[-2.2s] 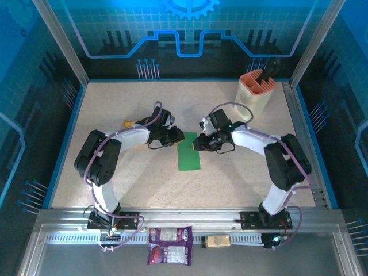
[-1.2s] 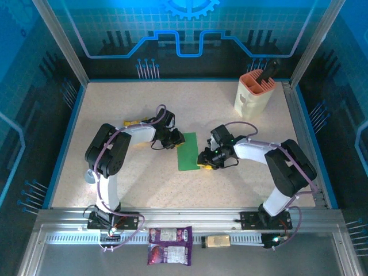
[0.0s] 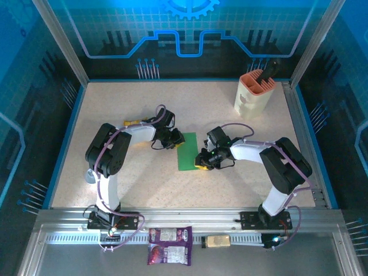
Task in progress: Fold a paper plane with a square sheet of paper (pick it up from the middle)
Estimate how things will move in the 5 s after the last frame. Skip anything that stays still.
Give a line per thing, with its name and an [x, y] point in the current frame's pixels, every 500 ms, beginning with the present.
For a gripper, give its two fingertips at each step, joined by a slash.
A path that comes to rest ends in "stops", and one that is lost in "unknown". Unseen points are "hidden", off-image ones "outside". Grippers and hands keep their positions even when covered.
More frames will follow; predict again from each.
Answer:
robot's right gripper: [196, 165]/[199, 167] [198, 166]/[199, 166] [201, 166]/[201, 166] [195, 162]/[195, 162] [188, 157]/[188, 157] stops

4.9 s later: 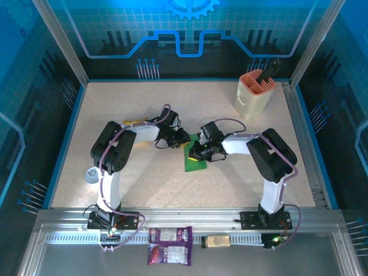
robot's left gripper: [187, 144]/[189, 142] [176, 132]/[179, 130] [177, 145]/[178, 144] [187, 154]/[187, 154] [186, 155]/[187, 155] [186, 155]/[186, 155] [186, 155]/[186, 155] [187, 153]/[188, 153] [191, 145]/[192, 144] [192, 159]/[193, 158] [192, 162]/[193, 161]
robot's right gripper: [189, 158]/[190, 158] [185, 155]/[190, 158] [188, 157]/[190, 158] [189, 158]/[190, 158] [190, 158]/[190, 158] [190, 157]/[190, 157] [193, 154]/[194, 154] stops

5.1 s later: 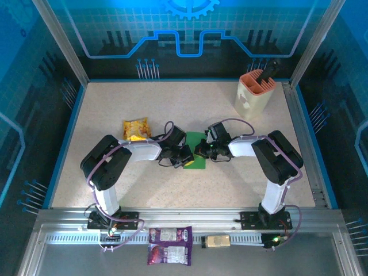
robot's left gripper: [192, 162]/[193, 161] [191, 162]/[191, 162] [190, 164]/[190, 164] [183, 169]/[183, 169] [182, 161]/[183, 161] [186, 164]/[186, 163] stops
robot's right gripper: [195, 154]/[196, 154] [196, 154]/[196, 154] [195, 154]/[196, 154] [195, 154]/[195, 154] [195, 154]/[195, 154] [195, 153]/[195, 154] [191, 151]/[191, 151] [191, 158]/[191, 158] [190, 160]/[191, 160] [190, 159]/[190, 160] [196, 153]/[196, 153]

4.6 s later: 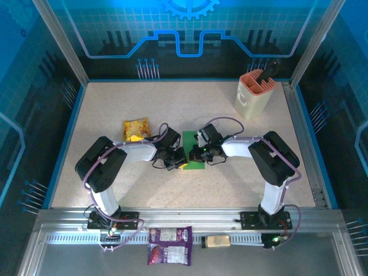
green paper sheet: [194, 150] [193, 150] [193, 150] [193, 150] [193, 150] [193, 150] [193, 149] [193, 149] [193, 149] [192, 148] [191, 129]
robot's left gripper: [186, 165]/[186, 165] [186, 165]/[186, 165] [186, 164]/[186, 164] [187, 151]/[191, 149] [187, 148]/[190, 146] [184, 152]/[187, 150] [184, 152]/[186, 150] [184, 152]/[187, 149] [184, 152]/[187, 149] [182, 151]/[187, 148] [170, 140]/[179, 130]
robot's right gripper: [190, 159]/[191, 159] [197, 151]/[198, 151] [205, 144]/[205, 144] [206, 142]/[211, 144] [198, 152]/[204, 155] [197, 153]/[202, 155] [197, 154]/[200, 156] [195, 153]/[198, 155] [191, 149]/[194, 151] [193, 151]/[193, 151] [193, 132]/[194, 132]

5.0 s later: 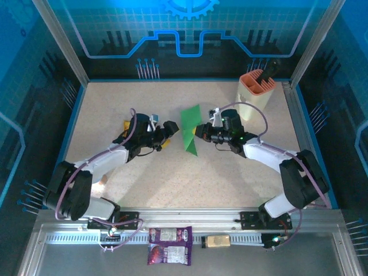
green paper sheet: [191, 129] [189, 117] [190, 119] [191, 121] [179, 120] [169, 122] [178, 137] [185, 147] stops
robot's left gripper: [170, 140]/[179, 129] [181, 135]/[187, 124] [185, 130]/[187, 125] [185, 129]/[186, 128] [182, 131]/[182, 130] [161, 127]/[162, 127] [172, 139]/[172, 139] [190, 151]/[195, 152] [175, 135]/[188, 133] [154, 142]/[169, 136] [156, 143]/[171, 135]
robot's right gripper: [194, 132]/[194, 132] [192, 122]/[192, 122] [193, 125]/[193, 125] [194, 125]/[194, 126] [203, 125]/[208, 130] [219, 128]/[229, 133] [228, 129]/[239, 136] [230, 130]/[242, 137] [205, 142]/[212, 144] [183, 153]/[187, 153] [186, 158]/[190, 157]

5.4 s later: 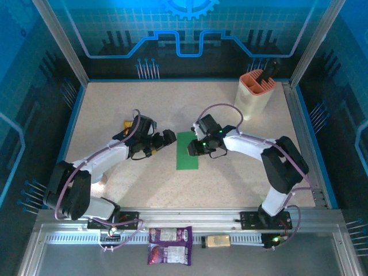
robot's left gripper: [159, 149]/[174, 140] [168, 160]/[179, 153] [172, 164]/[179, 160] [174, 166]/[180, 163] [179, 159]/[185, 155] [180, 151]/[183, 148] [180, 150]/[181, 150] stops
robot's right gripper: [190, 152]/[196, 151] [192, 152]/[195, 152] [193, 154]/[196, 155] [193, 154]/[196, 155] [193, 154]/[196, 155] [193, 154]/[196, 155] [191, 153]/[196, 154] [183, 142]/[194, 137] [179, 162]/[188, 151] [184, 160]/[191, 152] [186, 159]/[189, 154]

